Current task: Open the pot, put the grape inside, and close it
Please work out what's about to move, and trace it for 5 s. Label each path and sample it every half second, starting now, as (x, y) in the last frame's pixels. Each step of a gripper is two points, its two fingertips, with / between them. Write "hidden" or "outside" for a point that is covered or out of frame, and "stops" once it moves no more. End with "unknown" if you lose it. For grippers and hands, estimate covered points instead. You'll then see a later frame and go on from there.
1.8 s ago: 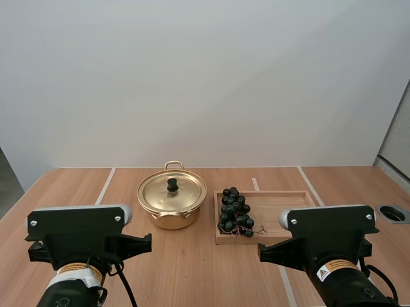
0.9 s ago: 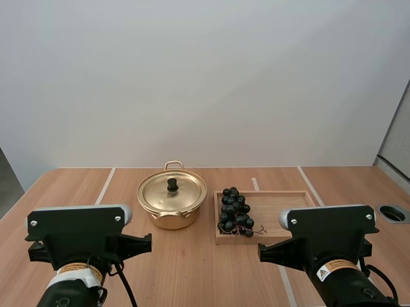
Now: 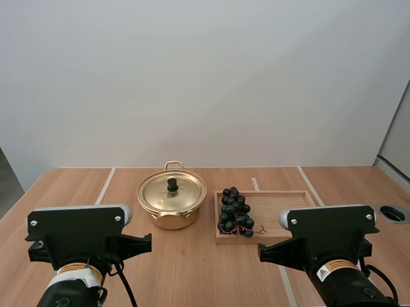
robot's left gripper: (108, 220)/(108, 220) (108, 220)/(108, 220) (108, 220)/(108, 220) (108, 220)/(108, 220) (108, 220)/(108, 220) (108, 220)/(108, 220) (108, 220)/(108, 220) (108, 219)/(108, 219) (97, 161)/(97, 161) (83, 107)/(83, 107) (97, 111)/(97, 111)
robot's right gripper: (297, 227)/(297, 227) (297, 227)/(297, 227) (297, 227)/(297, 227) (297, 227)/(297, 227) (297, 227)/(297, 227) (297, 227)/(297, 227) (297, 227)/(297, 227) (297, 227)/(297, 227) (307, 184)/(307, 184) (321, 119)/(321, 119) (304, 98)/(304, 98)

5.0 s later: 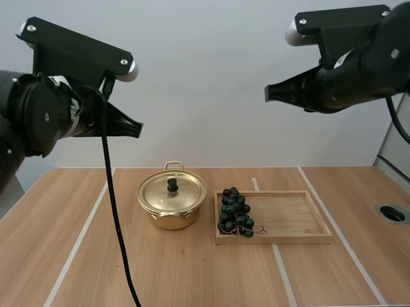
gold pot lid with black knob: (172, 191) (172, 191) (172, 191) (172, 191) (172, 191) (172, 191) (172, 191) (172, 189) (173, 186) (173, 183) (171, 155)
robot's left gripper: (97, 111)/(97, 111) (123, 135)/(123, 135) (123, 136)/(123, 136) (123, 129)/(123, 130) (112, 114)/(138, 142) (141, 137)/(164, 159) (165, 156)/(183, 175) (168, 172)/(186, 187) (169, 179)/(186, 194) (174, 184)/(180, 189) (172, 146)/(179, 151)
robot's right gripper: (304, 98)/(304, 98) (279, 133)/(280, 133) (274, 133)/(274, 133) (273, 134)/(273, 133) (249, 138)/(279, 129) (253, 142)/(283, 132) (252, 145)/(282, 135) (250, 145)/(280, 136) (250, 145)/(279, 136) (249, 145)/(279, 136) (241, 159)/(270, 154)

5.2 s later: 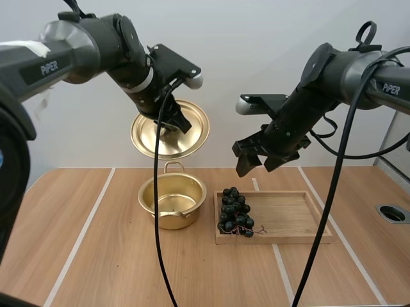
gold pot lid with black knob: (170, 129) (161, 79) (154, 59) (154, 61) (154, 61) (155, 61) (143, 6) (139, 3) (135, 1) stops
bunch of dark grapes: (235, 214) (235, 214) (235, 214) (235, 214) (234, 214) (233, 188) (224, 157) (200, 169) (176, 182) (170, 189) (168, 194)
robot's left gripper: (169, 121)/(177, 127) (156, 67)/(167, 76) (148, 48)/(161, 57) (148, 49)/(161, 58) (148, 49)/(161, 58) (148, 49)/(161, 58) outside outside outside outside outside
robot's right gripper: (240, 171)/(268, 167) (233, 199)/(260, 198) (227, 219)/(253, 213) (228, 229)/(253, 222) (231, 228)/(244, 225) (231, 197)/(243, 193) (222, 162)/(234, 158) (181, 189)/(192, 183) (175, 187)/(184, 182) (172, 189)/(180, 185) (174, 203)/(182, 200)

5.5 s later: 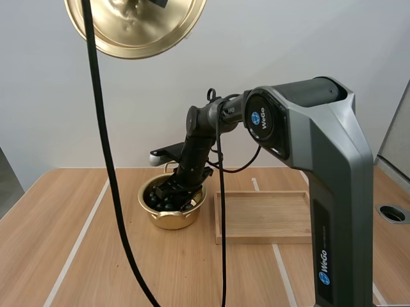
gold pot lid with black knob: (135, 0) (135, 0) (133, 0) (127, 0) (138, 8) (159, 104) (163, 144) (167, 177) (168, 185) (172, 189) (172, 189)
robot's left gripper: outside outside outside outside outside (154, 93)/(165, 99) (161, 138)/(171, 143) (165, 172)/(174, 176) (167, 177)/(176, 182) (171, 182)/(179, 186) (172, 183)/(180, 187)
robot's right gripper: (175, 208)/(182, 205) (168, 208)/(188, 199) (168, 188)/(189, 178) (186, 143)/(210, 133) (247, 122)/(274, 115) (282, 138)/(292, 136) (290, 136)/(290, 136) (282, 133)/(282, 133) stops

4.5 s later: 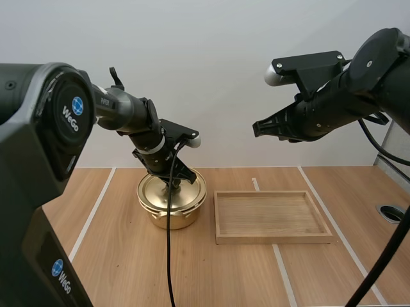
robot's left gripper: (171, 182)/(179, 186) (172, 183)/(180, 187) (172, 185)/(180, 188) (168, 184)/(183, 191) (167, 171)/(189, 180) (164, 117)/(186, 127) (165, 76)/(165, 76) (129, 29)/(129, 29) (92, 96)/(92, 96) (85, 164)/(85, 164) (96, 180)/(97, 180)
robot's right gripper: (282, 133)/(282, 133) (282, 133)/(282, 133) (282, 133)/(282, 133) (282, 133)/(282, 133) (282, 133)/(282, 133) (282, 134)/(282, 134) (282, 134)/(282, 134) (271, 126)/(271, 126) (274, 156)/(274, 156) (274, 182)/(274, 182) (273, 196)/(274, 196)

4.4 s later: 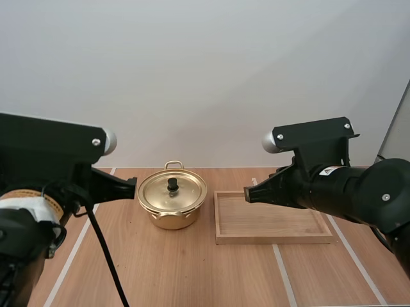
robot's left gripper: (84, 152)/(85, 152) (94, 176)/(94, 176) (113, 208)/(113, 208) (114, 210)/(114, 210) (114, 210)/(114, 210) (111, 205)/(112, 205) (102, 204)/(102, 204) (110, 208)/(110, 208) (117, 220)/(117, 220) stops
robot's right gripper: (274, 180)/(274, 180) (273, 194)/(273, 194) (285, 207)/(285, 207) (289, 228)/(290, 228) (290, 228)/(290, 228) (286, 219)/(286, 219) (293, 203)/(293, 203) (297, 214)/(297, 214) (296, 227)/(296, 227) stops

